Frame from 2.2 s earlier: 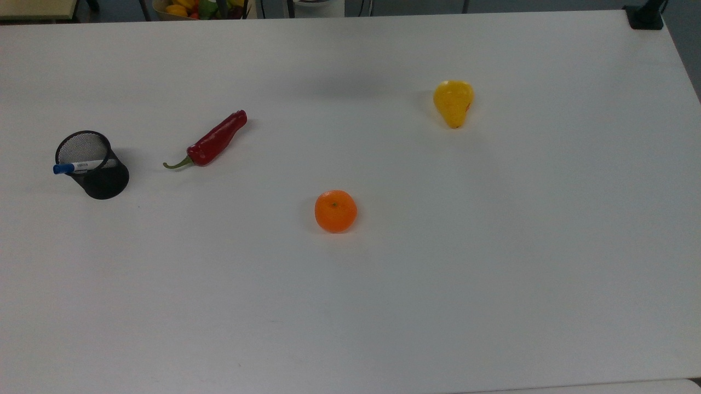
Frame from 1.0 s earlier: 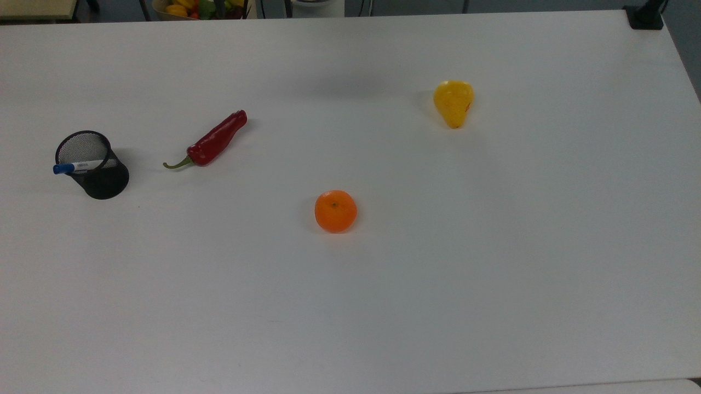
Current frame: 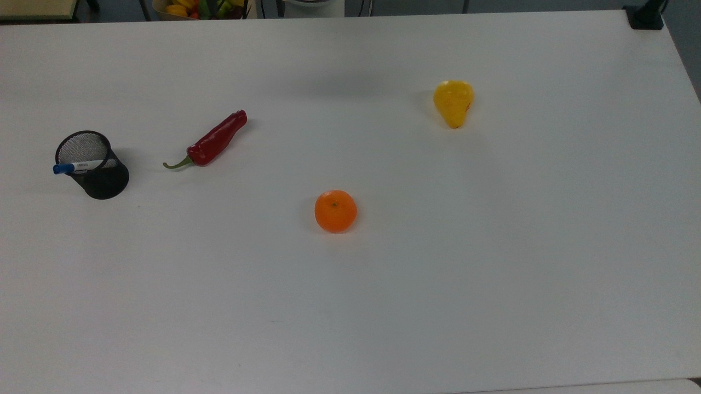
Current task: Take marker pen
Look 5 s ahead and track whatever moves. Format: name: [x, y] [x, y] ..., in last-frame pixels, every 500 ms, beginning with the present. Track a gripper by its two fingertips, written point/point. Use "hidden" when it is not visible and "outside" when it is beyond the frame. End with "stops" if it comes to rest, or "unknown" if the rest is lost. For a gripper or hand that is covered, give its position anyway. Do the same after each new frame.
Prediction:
white marker with blue cap: [84, 166] [84, 166] [84, 166] [84, 166] [84, 166] [84, 166] [84, 166] [84, 166] [76, 162] [41, 141] [65, 98]
gripper: [217, 13]/[279, 16] [127, 11]/[190, 23] [55, 62]/[113, 81] [35, 108]/[88, 130] [37, 150]/[84, 170] [44, 171]/[80, 187] [46, 175]/[76, 188] [56, 180]/[73, 187] [51, 177]/[60, 181] [13, 151]/[23, 156] [12, 109]/[22, 114]

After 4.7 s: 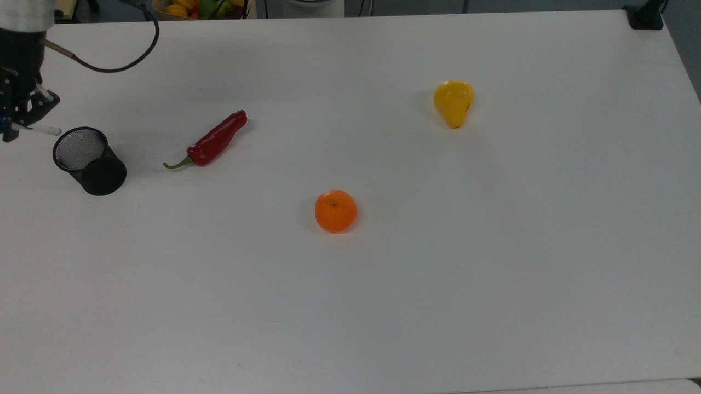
white marker with blue cap: [27, 127] [81, 85] [192, 44] [287, 37] [341, 54] [358, 79] [391, 93] [399, 106] [405, 120] [412, 124] [397, 125]
gripper: outside/[8, 142] [41, 96]/[52, 100] [172, 62]/[184, 64] [282, 56]/[292, 56] [337, 79]/[346, 79] [360, 109]/[368, 108] [397, 129]/[405, 127] [402, 142]/[410, 140] [392, 150]/[417, 144] [379, 151]/[425, 143] [327, 125]/[378, 122]

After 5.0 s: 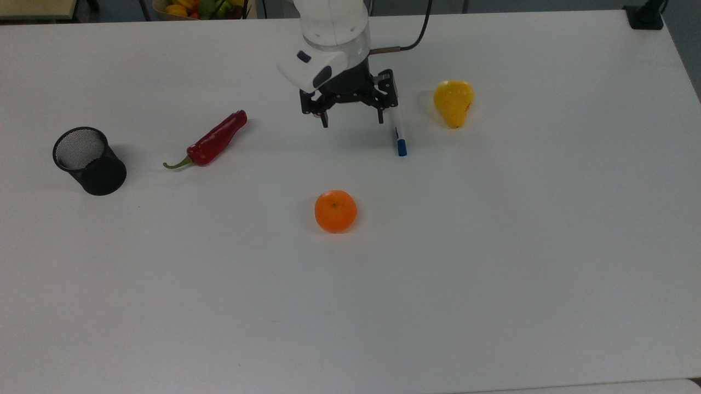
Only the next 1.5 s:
white marker with blue cap: [396, 125] [407, 124] stops
gripper: [327, 125]/[378, 122] [271, 55]/[327, 59] outside outside

